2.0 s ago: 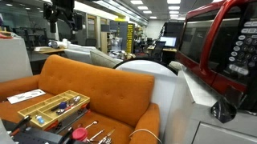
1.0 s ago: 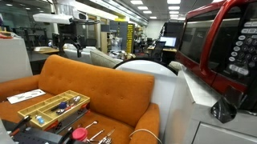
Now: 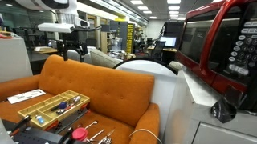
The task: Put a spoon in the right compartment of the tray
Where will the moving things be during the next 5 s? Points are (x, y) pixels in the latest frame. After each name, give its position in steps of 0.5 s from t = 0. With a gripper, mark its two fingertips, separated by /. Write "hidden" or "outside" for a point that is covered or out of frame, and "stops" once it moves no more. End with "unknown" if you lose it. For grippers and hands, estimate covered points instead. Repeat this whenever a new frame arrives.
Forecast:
gripper: (83, 62)/(68, 60) (87, 78)/(75, 78) (92, 82)/(80, 83) (92, 81)/(81, 81) (89, 91)/(78, 90) (90, 98)/(80, 97) (90, 98)/(80, 97) (86, 102)/(77, 99) (88, 111)/(80, 107) stops

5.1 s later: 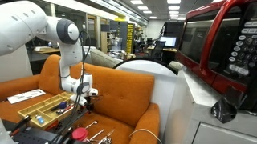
silver metal spoon: (92, 124) (92, 124) (92, 124) (92, 124) (92, 124) (91, 122) (89, 113) (86, 103) (79, 98) (77, 100) (75, 102)
gripper: (90, 113)/(82, 109) (92, 122)/(86, 117) (93, 126)/(87, 121) (93, 124)/(90, 122) (91, 125)/(91, 125) (91, 124)/(91, 124) (92, 119)/(91, 118) (88, 103)/(87, 103) (75, 93)/(74, 93) (74, 98)/(73, 98) (76, 101)/(74, 100)

